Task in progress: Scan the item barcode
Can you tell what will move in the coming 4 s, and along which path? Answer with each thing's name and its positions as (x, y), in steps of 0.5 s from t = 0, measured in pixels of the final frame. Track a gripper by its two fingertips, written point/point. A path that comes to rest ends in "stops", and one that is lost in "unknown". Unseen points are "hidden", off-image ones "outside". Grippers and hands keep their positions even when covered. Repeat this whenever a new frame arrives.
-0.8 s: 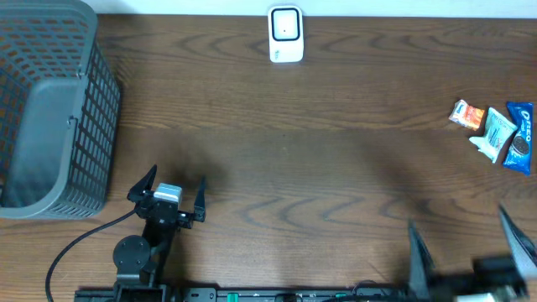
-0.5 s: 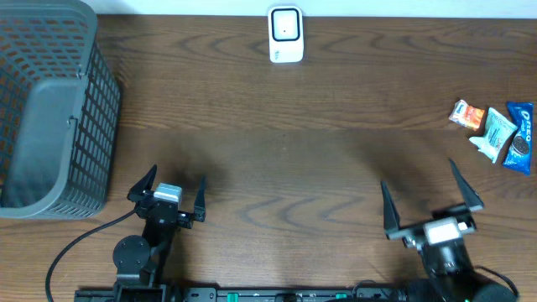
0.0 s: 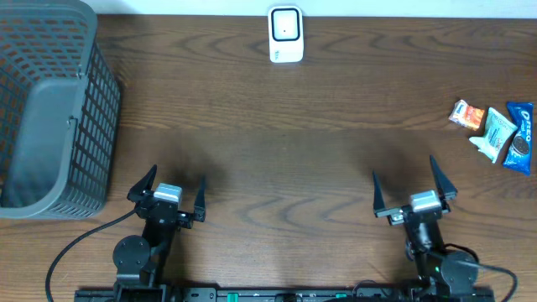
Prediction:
robot's left gripper: (157, 167)/(201, 177) (157, 167)/(201, 177) (157, 167)/(201, 177) (157, 167)/(201, 177) (141, 172)/(184, 170) stops

